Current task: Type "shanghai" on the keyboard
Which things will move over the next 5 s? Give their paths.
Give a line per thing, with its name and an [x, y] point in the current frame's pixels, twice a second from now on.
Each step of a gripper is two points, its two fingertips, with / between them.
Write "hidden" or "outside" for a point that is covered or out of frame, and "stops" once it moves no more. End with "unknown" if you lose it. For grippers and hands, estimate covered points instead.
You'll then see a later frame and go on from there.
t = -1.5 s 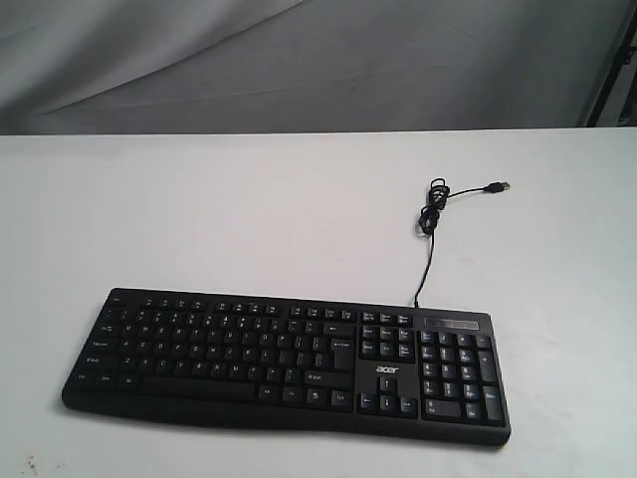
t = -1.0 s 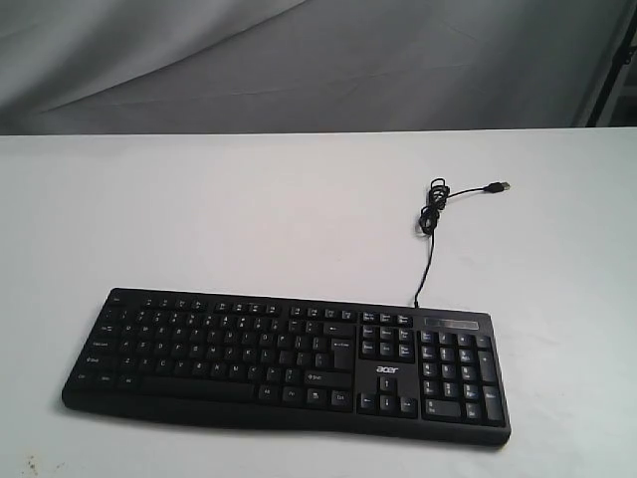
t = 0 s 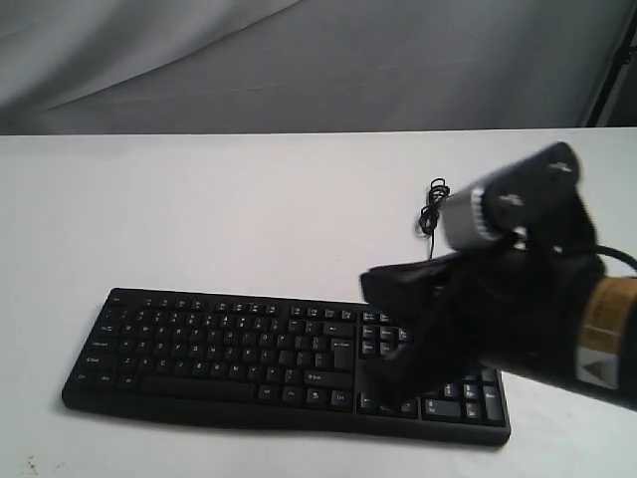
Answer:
robot's right gripper: [374, 282]/[374, 282] [204, 294]/[204, 294] [131, 302]/[131, 302] [132, 325]/[132, 325] [135, 328]/[135, 328] [130, 337]/[130, 337] [130, 344]/[130, 344] [173, 324]/[173, 324] [193, 337]/[193, 337] [206, 340]/[206, 340] [206, 347]/[206, 347]

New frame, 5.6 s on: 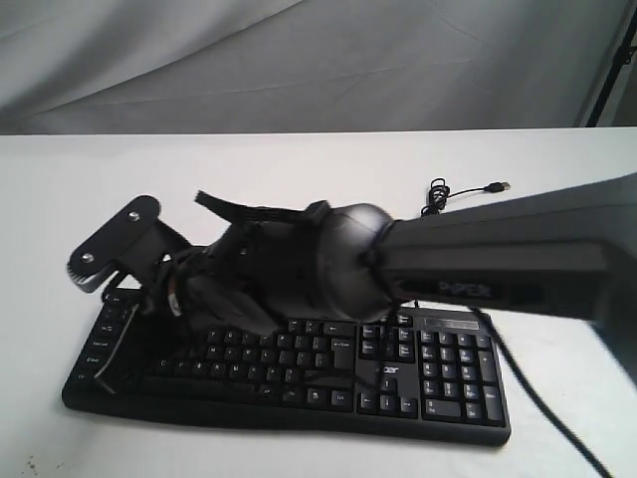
robot's right gripper: [149, 318]/[149, 318] [117, 324]/[117, 324] [107, 338]/[107, 338] [112, 345]/[112, 345] [118, 336]/[118, 336] [209, 355]/[209, 355] [210, 359]/[210, 359] [209, 360]/[209, 360] [186, 332]/[186, 332] [187, 335]/[187, 335] [187, 343]/[187, 343]

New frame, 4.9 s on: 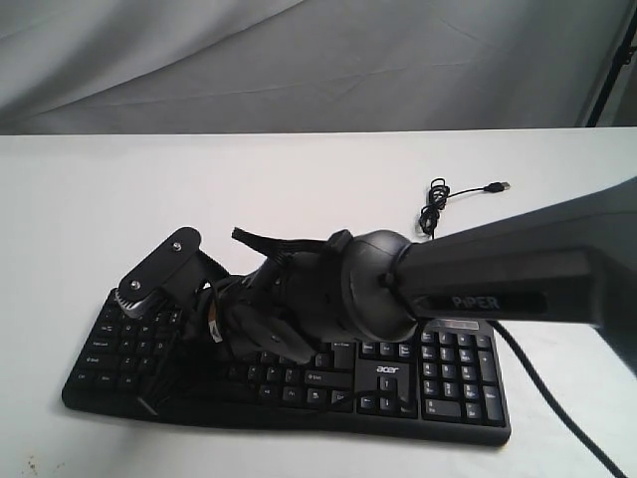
robot's right gripper: [188, 344]/[188, 344] [188, 348]/[188, 348] [206, 343]/[206, 343] [203, 347]/[203, 347] [212, 344]/[212, 344] [213, 341]/[213, 341] [131, 304]/[131, 304] [119, 329]/[119, 329] [120, 334]/[120, 334] [122, 339]/[122, 339] [149, 317]/[149, 317]

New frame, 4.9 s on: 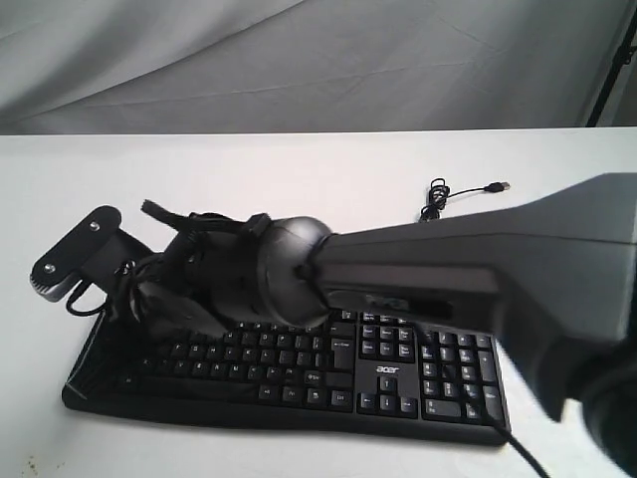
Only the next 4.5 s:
robot's right gripper: [129, 324]/[129, 324] [229, 337]/[229, 337] [238, 326]/[238, 326] [245, 335]/[245, 335] [243, 334]/[243, 334] [239, 308]/[239, 308] [356, 373]/[356, 373] [518, 336]/[518, 336] outside outside

